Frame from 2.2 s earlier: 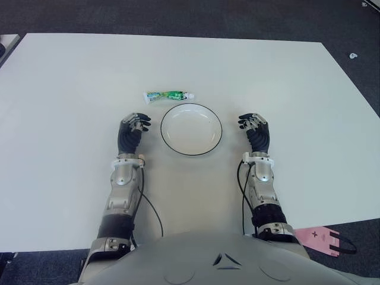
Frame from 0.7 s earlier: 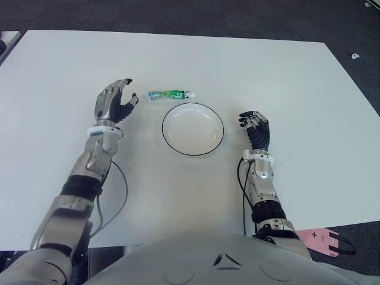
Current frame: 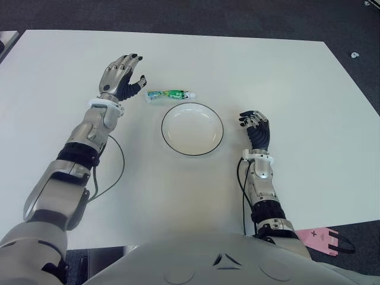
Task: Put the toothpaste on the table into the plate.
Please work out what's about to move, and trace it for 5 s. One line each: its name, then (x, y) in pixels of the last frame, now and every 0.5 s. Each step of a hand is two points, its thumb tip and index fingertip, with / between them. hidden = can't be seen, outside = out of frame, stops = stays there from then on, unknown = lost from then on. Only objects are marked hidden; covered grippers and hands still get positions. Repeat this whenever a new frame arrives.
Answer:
green and white toothpaste tube: (170, 96) (170, 96) (170, 96) (170, 96) (174, 96) (179, 97) (182, 98) (182, 98) (179, 97) stops
white plate with dark rim: (192, 129) (192, 129) (192, 129) (192, 129) (195, 131) (198, 134) stops
left robot hand: (143, 76)/(142, 58) (154, 79)/(155, 64) (163, 90)/(167, 75) (172, 102)/(177, 88) (176, 105)/(182, 91) (181, 106)/(187, 94) (184, 107)/(190, 95) (185, 107)/(189, 95) (182, 104)/(186, 92) (179, 100)/(183, 88) (177, 95)/(180, 86)

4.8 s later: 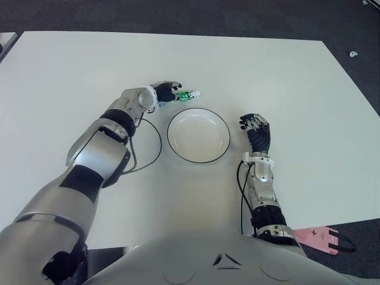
left robot hand: (178, 97)/(181, 85) (176, 93)/(179, 87) (176, 93)/(179, 87) (176, 95)/(179, 88) (176, 99)/(181, 88) (175, 101)/(180, 90) (175, 102)/(179, 90) (176, 103)/(179, 91) (176, 103)/(179, 90) (176, 102)/(178, 89) (174, 97)/(176, 91)
right robot hand: (248, 122)/(240, 118) (248, 122)/(240, 118) (249, 123)/(241, 118) (250, 123)/(241, 119) (250, 124)/(242, 120) (251, 125)/(242, 121) (252, 126)/(243, 123) (255, 129)/(246, 125) (259, 133)/(251, 129) (262, 138)/(253, 133) (263, 139)/(254, 135)

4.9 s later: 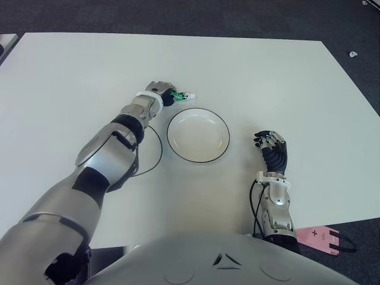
green and white toothpaste tube: (171, 96) (169, 97) (169, 97) (169, 97) (169, 97) (168, 96) (163, 90) (143, 75) (151, 72) (158, 69) (172, 79)
left robot hand: (175, 97)/(176, 91) (172, 96)/(175, 91) (172, 96)/(175, 91) (172, 96)/(175, 91) (172, 96)/(175, 91) (171, 95)/(174, 90) (164, 90)/(167, 85) (142, 75)/(145, 68) (148, 72)/(153, 65) (154, 70)/(161, 62) (168, 79)/(176, 72)

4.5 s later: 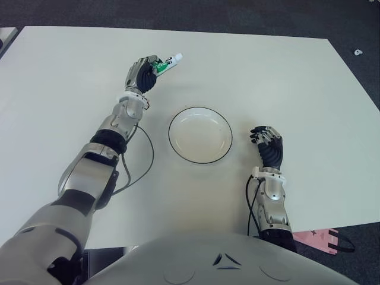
green and white toothpaste tube: (158, 69) (172, 80) (187, 90) (199, 102) (203, 114) (201, 120) (201, 124) (201, 130) stops
left robot hand: (154, 70)/(161, 62) (169, 79)/(178, 73) (184, 89)/(194, 83) (196, 102)/(208, 98) (201, 114)/(211, 110) (199, 120)/(209, 116) (200, 122)/(208, 118) (206, 127)/(214, 104) (203, 130)/(214, 97) (199, 119)/(197, 80) (188, 116)/(179, 84)

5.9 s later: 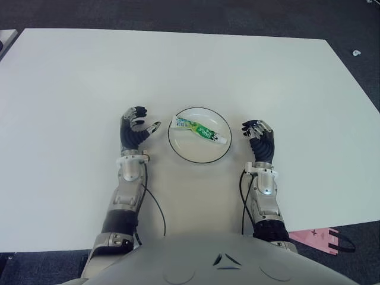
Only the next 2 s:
left robot hand: (160, 122)/(147, 110) (158, 119)/(147, 108) (156, 118)/(149, 110) (150, 119)/(151, 115) (145, 121)/(152, 118)

